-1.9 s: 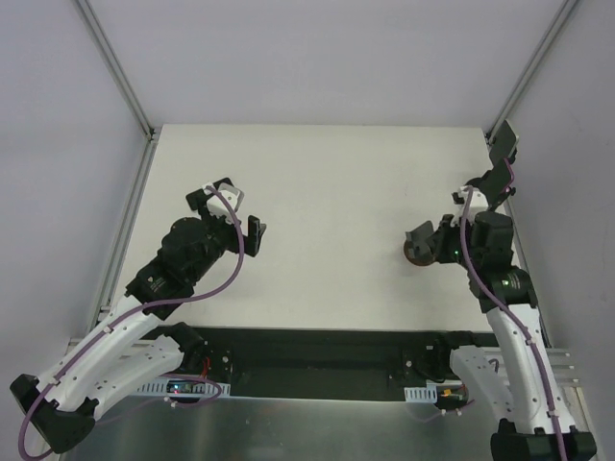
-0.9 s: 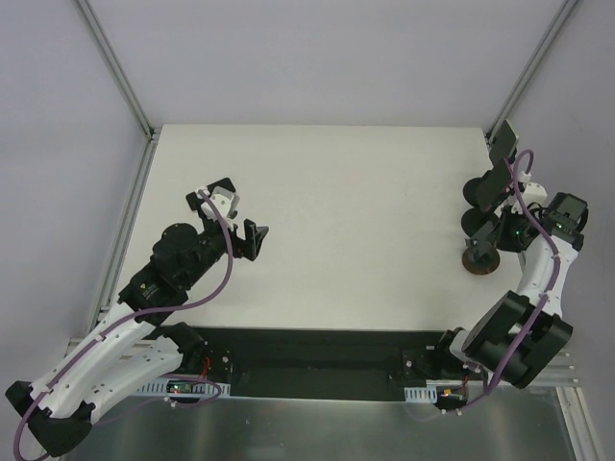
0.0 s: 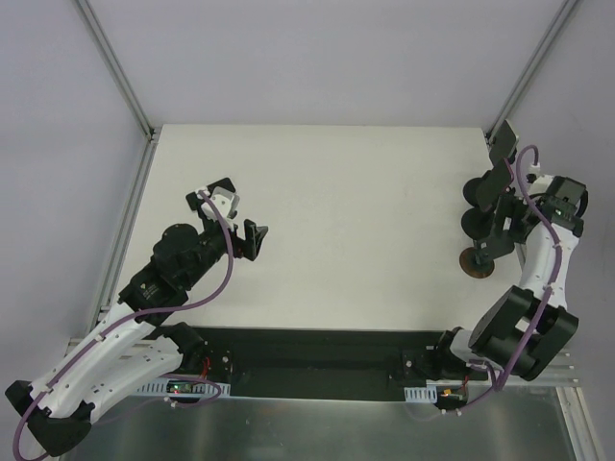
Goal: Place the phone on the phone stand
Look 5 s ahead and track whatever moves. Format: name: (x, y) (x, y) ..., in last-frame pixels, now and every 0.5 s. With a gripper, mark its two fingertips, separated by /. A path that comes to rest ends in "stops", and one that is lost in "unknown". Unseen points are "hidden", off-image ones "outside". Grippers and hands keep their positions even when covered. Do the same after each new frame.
robot's left gripper: (238, 211)/(267, 226) (236, 209)/(266, 224) (219, 209)/(252, 216) (190, 181)/(213, 166) (195, 183)/(209, 164) (198, 210)/(216, 191) (199, 200)/(230, 196) (199, 206)/(229, 208) (204, 206)/(230, 208) (227, 213)/(231, 213) (216, 199)/(246, 197)
robot's right gripper: (496, 233)/(533, 240) (447, 226)/(486, 231) (356, 279)/(383, 275) (362, 268)/(388, 264) (370, 271)/(396, 265) (372, 271)/(398, 266) (377, 271)/(402, 268) (379, 271)/(405, 268) (378, 271)/(404, 269) (375, 274)/(402, 275) (375, 276)/(401, 277)

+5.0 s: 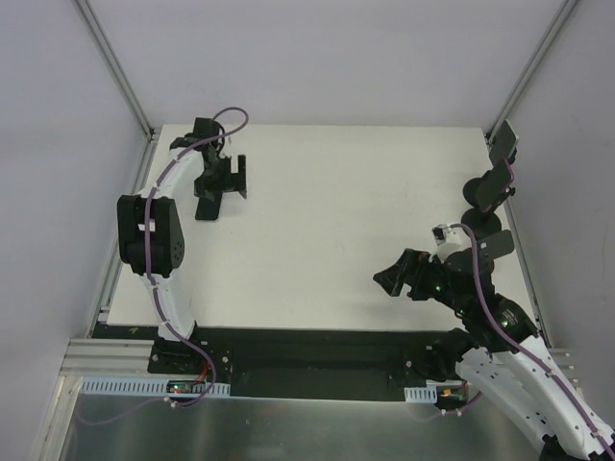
black smartphone: (209, 200) (209, 200) (210, 200) (215, 203) (225, 210) (251, 212) (272, 212) (281, 218) (291, 223) (296, 227) (347, 230)
robot's left gripper: (215, 198)/(246, 195) (197, 197)/(226, 194) (203, 199)/(227, 198) (206, 200)/(226, 200) (219, 213)/(239, 213) (243, 207)/(264, 206) (267, 217)/(287, 224) (284, 222)/(302, 234) (284, 219)/(302, 232) (284, 219)/(301, 232) (280, 212)/(305, 231)
robot's right gripper: (375, 276)/(401, 277) (375, 277)/(401, 276) (375, 275)/(401, 275) (374, 275)/(401, 274) (371, 276)/(398, 277) (360, 278)/(386, 280) (348, 257)/(372, 259) (325, 209)/(342, 213) (303, 207)/(314, 210) (299, 212)/(299, 212) (354, 220)/(356, 220)

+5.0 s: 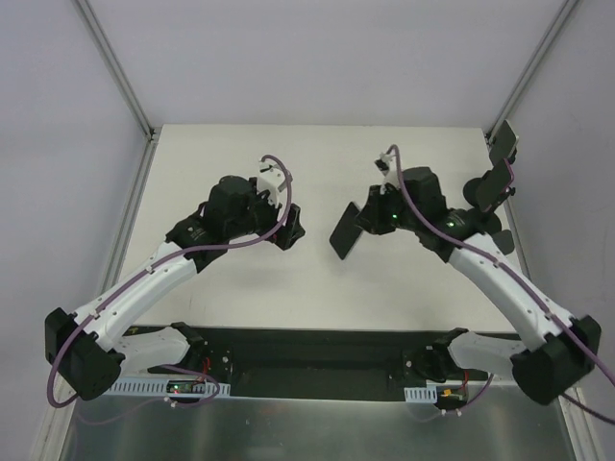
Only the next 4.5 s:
black smartphone: (347, 230) (440, 224) (495, 225) (493, 233) (492, 236) (492, 239) (496, 242) (501, 241) hidden (506, 237)
robot's left gripper: (280, 212)/(305, 231) (278, 209)/(304, 228) (278, 209)/(304, 228) (278, 211)/(304, 229) (278, 211)/(303, 229) (277, 211)/(303, 229) (276, 211)/(303, 229) (276, 211)/(303, 229) (270, 206)/(299, 226) (266, 204)/(295, 223)
robot's right gripper: (356, 220)/(358, 219) (471, 204)/(474, 204) (511, 214)/(514, 214) (500, 225)/(503, 225) (500, 229)/(503, 229) (500, 231)/(503, 231) (505, 239)/(521, 241) (501, 244)/(541, 248) (505, 231)/(549, 235) (433, 230)/(474, 221)

